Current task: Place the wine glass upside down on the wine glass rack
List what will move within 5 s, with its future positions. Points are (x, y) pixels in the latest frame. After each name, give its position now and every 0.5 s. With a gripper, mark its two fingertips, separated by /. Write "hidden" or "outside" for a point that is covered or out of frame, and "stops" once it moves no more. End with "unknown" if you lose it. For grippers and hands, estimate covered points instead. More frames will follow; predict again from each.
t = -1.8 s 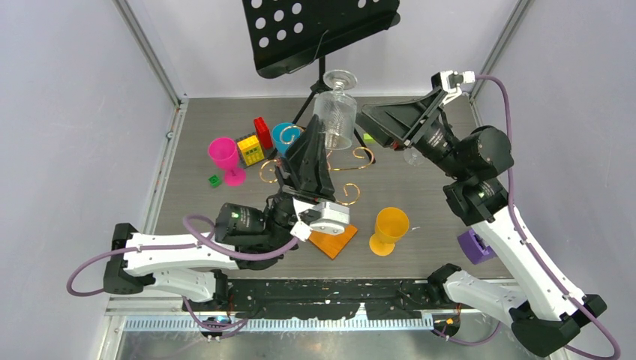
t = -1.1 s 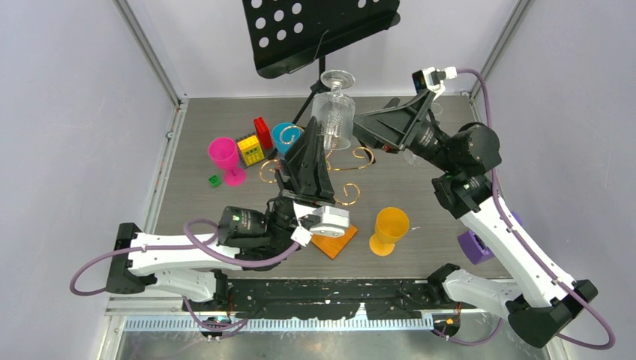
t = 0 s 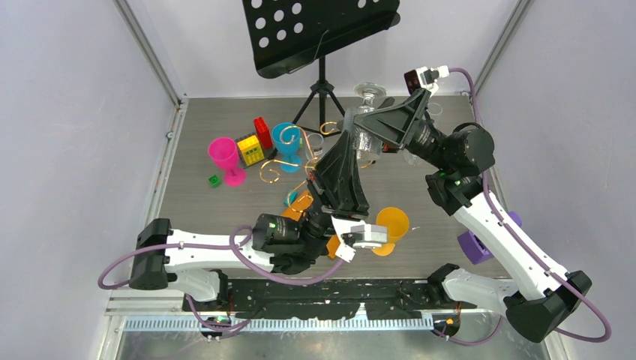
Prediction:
clear wine glass: (366, 123) (370, 115) (393, 127) (392, 158) (381, 173) (373, 179) (369, 180) (365, 181) (362, 183) (359, 185) (357, 187)
robot's left gripper: (351, 133)/(354, 134) (314, 129)/(348, 139) (261, 134)/(301, 145) (235, 138)/(272, 151) (274, 143)/(304, 165) (301, 154)/(323, 173) (315, 163)/(330, 179) (317, 159)/(329, 171) (324, 162)/(326, 164) stops
robot's right gripper: (353, 119)/(337, 123) (351, 115)/(339, 117) (370, 127)/(382, 110) (372, 178)/(383, 150) (362, 194)/(371, 168) (357, 199)/(365, 175) (355, 199)/(362, 175) (352, 202)/(358, 177) (347, 204)/(351, 179) (339, 208)/(342, 182) (336, 207)/(340, 181)

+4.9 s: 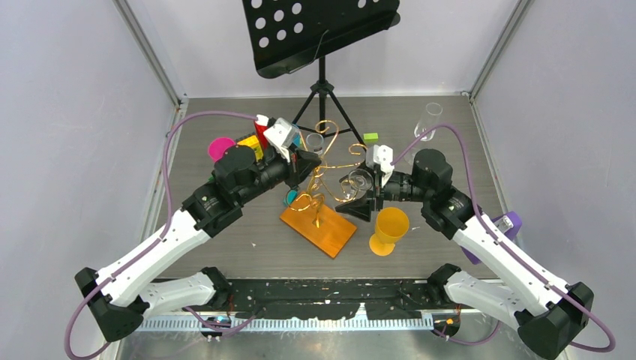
clear wine glass: (356, 187) (364, 188) (375, 190) (377, 195) (376, 200) (370, 200) (372, 204) (373, 205) (375, 204) (377, 202) (382, 197)
robot's right gripper: (336, 208)/(338, 182) (342, 207)/(348, 182) (353, 203)/(363, 179) (363, 219)/(372, 194) (360, 225)/(367, 201) (352, 221)/(358, 197) (357, 224)/(362, 199) (359, 222)/(365, 197) (361, 223)/(367, 197) (363, 223)/(370, 198) (364, 215)/(372, 187)

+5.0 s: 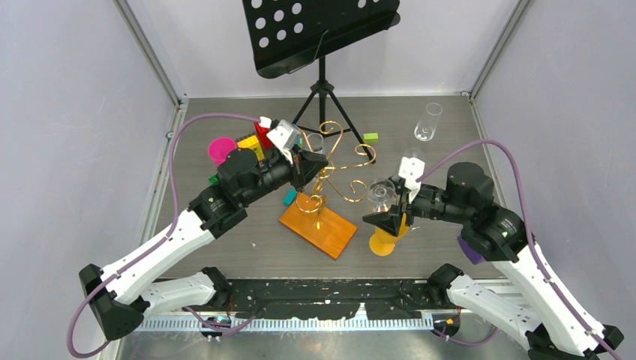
clear wine glass: (382, 198) (383, 193) (373, 188) (363, 182) (360, 183) (357, 185) (354, 190) (373, 188) (383, 202) (389, 224) (392, 197)
robot's left gripper: (328, 162)/(329, 162) (329, 162)/(329, 163) (328, 162)/(329, 163) (328, 162)/(329, 162) (327, 161)/(328, 162) (325, 162)/(326, 163) (324, 161)/(325, 161) (326, 159)/(327, 160) (317, 165)/(328, 176) (308, 169)/(320, 181) (333, 168)/(334, 171)
robot's right gripper: (364, 216)/(371, 189) (365, 211)/(373, 183) (358, 205)/(367, 180) (351, 201)/(360, 177) (344, 201)/(352, 176) (339, 202)/(344, 176) (337, 210)/(338, 183) (353, 201)/(363, 176) (363, 214)/(371, 187) (368, 239)/(372, 211) (368, 208)/(376, 180)

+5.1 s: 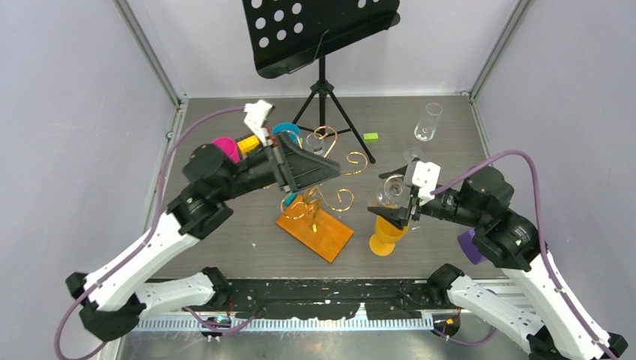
robot's left gripper: (340, 167)/(341, 169) (387, 185)/(391, 183) (394, 189)/(396, 189) (392, 182)/(393, 181) (390, 173)/(393, 172) stops
robot's right gripper: (368, 205)/(377, 176) (371, 202)/(380, 172) (371, 200)/(380, 170) (371, 193)/(382, 164) (369, 191)/(380, 162) (368, 191)/(380, 163) (368, 193)/(382, 165) (366, 194)/(385, 161) (367, 193)/(389, 161) (369, 196)/(390, 165) (372, 195)/(392, 167)

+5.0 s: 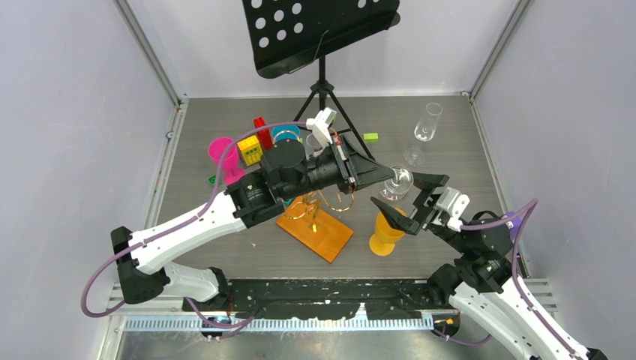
clear wine glass: (396, 184) (396, 184) (399, 181) (393, 183) (385, 186) (381, 188) (378, 190) (370, 189) (359, 185) (350, 191) (342, 197)
robot's left gripper: (393, 171)/(394, 171) (393, 171)/(393, 171) (382, 166)/(387, 156) (331, 156)/(346, 157) (283, 153)/(304, 165) (301, 160)/(317, 172) (313, 164)/(316, 167) (317, 165)/(318, 165) (317, 165)/(318, 165) stops
robot's right gripper: (371, 195)/(391, 167) (373, 193)/(392, 169) (378, 191)/(398, 168) (377, 194)/(396, 173) (368, 198)/(385, 176) (367, 200)/(383, 178) (366, 202)/(381, 180) (356, 203)/(369, 180) (346, 201)/(357, 178) (338, 207)/(346, 183) (333, 217)/(337, 191)

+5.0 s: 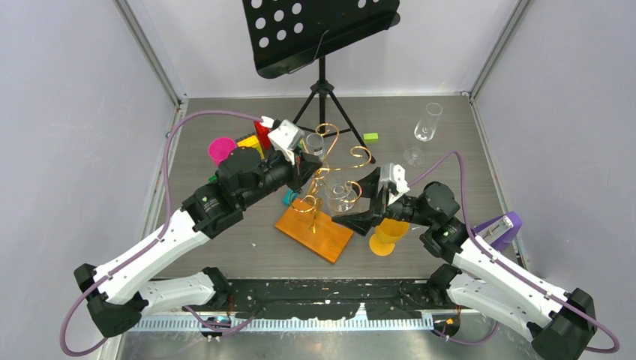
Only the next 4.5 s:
orange plastic goblet: (389, 231) (389, 231) (389, 231) (389, 231) (389, 231) (389, 231) (389, 231) (389, 231) (389, 231) (396, 209)
robot's left gripper: (321, 162)/(322, 163) (321, 162)/(322, 163) (320, 163)/(321, 164) (319, 165)/(320, 166) (315, 165)/(320, 170) (313, 167)/(321, 173) (303, 163)/(321, 178) (271, 141)/(296, 159) stops
robot's right gripper: (333, 216)/(337, 190) (338, 217)/(343, 191) (341, 216)/(348, 190) (339, 213)/(347, 188) (343, 219)/(354, 188) (356, 216)/(370, 185) (374, 203)/(395, 181) (398, 189)/(419, 187) (399, 215)/(416, 213) (413, 213)/(414, 213)

